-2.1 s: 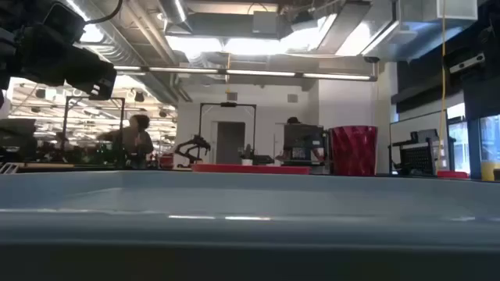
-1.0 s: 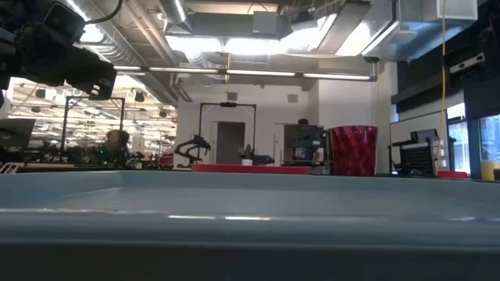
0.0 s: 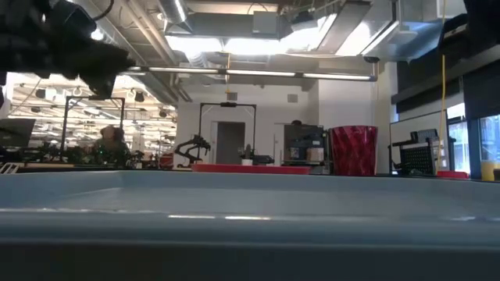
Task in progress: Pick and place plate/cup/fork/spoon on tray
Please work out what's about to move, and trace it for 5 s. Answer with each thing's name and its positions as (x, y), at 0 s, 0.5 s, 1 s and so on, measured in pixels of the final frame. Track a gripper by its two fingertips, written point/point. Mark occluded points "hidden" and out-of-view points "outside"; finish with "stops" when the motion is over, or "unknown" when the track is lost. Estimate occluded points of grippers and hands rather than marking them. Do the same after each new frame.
robot's left gripper: (136, 57)/(130, 48) (144, 55)/(141, 46) (146, 67)/(146, 60) (145, 73)/(145, 66) stops
robot's right gripper: outside outside outside outside (343, 42)/(344, 44) (333, 69)/(335, 71) (333, 89)/(335, 92) (344, 103)/(347, 106) (333, 118)/(346, 127) (336, 123)/(349, 130) (330, 137)/(341, 141)

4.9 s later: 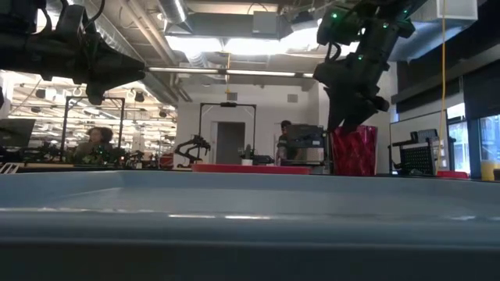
red faceted cup: (353, 154) (353, 154) (353, 137) (367, 122) (396, 124) (407, 139) (405, 141) (404, 142) (397, 144) (388, 146) (387, 146)
robot's right gripper: (330, 136)/(341, 141) (336, 140)/(340, 141) (338, 130)/(338, 130) (355, 83)/(355, 83) (392, 95)/(392, 95) (387, 104)/(389, 107) (384, 102)/(386, 106) (381, 101)/(384, 106) (374, 95)/(380, 104) (350, 87)/(358, 95) (310, 99)/(317, 104)

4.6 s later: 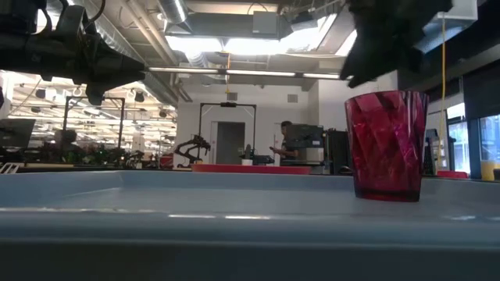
red faceted cup: (387, 146) (387, 146) (387, 146) (387, 146) (387, 146) (400, 143) (403, 143) (403, 143) (405, 143) (409, 144) (414, 144)
red plate: (250, 170) (250, 170) (250, 170) (248, 170) (243, 168) (233, 143) (227, 92) (232, 90) (251, 144) (277, 165) (303, 186)
light blue tray: (250, 215) (250, 215) (250, 215) (250, 215) (250, 215) (250, 223) stops
robot's right gripper: (339, 84)/(346, 91) (312, 106)/(320, 111) (307, 155)/(316, 160) (294, 173)/(303, 178) (292, 184)/(295, 185) (277, 145)/(277, 145) (255, 85)/(255, 85) (245, 92)/(245, 92) (247, 119)/(247, 119) (257, 142)/(257, 142) (276, 159)/(276, 159)

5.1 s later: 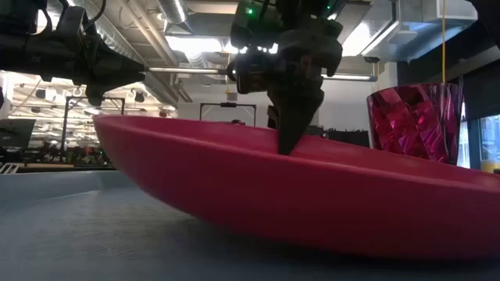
robot's right gripper: (277, 162)/(277, 162) (281, 165)/(280, 166) (279, 166)/(279, 166) (287, 167)/(287, 169) (299, 179)/(299, 184) (289, 155)/(291, 160) (224, 90)/(230, 96) (223, 33)/(226, 42) (323, 23)/(319, 33) (370, 47)/(362, 54) (388, 64)/(379, 72)

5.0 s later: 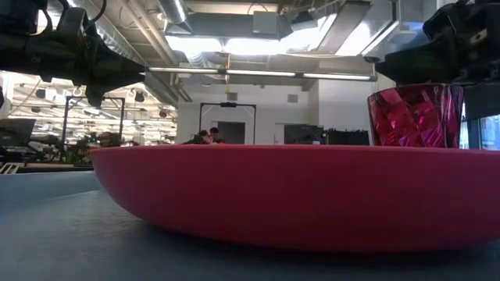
robot's left gripper: (145, 77)/(145, 71) (145, 77)/(145, 71) (145, 77)/(145, 71) (145, 77)/(145, 70) (145, 77)/(145, 71) (142, 56)/(144, 48) (166, 76)/(169, 70) (166, 47)/(172, 42) (114, 72)/(123, 67) (46, 107)/(61, 104) (22, 118)/(39, 114)
robot's right gripper: (388, 64)/(379, 72) (397, 79)/(388, 85) (405, 85)/(397, 91) stops

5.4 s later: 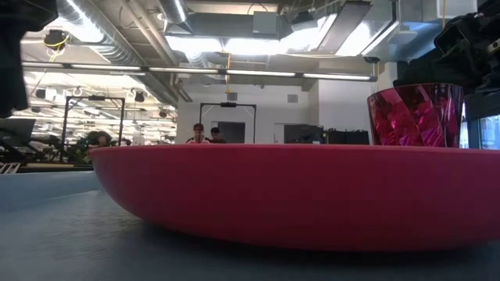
fork with orange handle: (5, 170) (5, 170) (5, 170) (5, 170) (5, 170) (16, 171) (35, 170) (28, 151) (28, 143) (54, 175) (66, 200)
robot's left gripper: (10, 113)/(23, 107) outside outside outside outside outside outside outside (57, 141)/(57, 141) (100, 175)/(100, 175) (108, 195)/(109, 194)

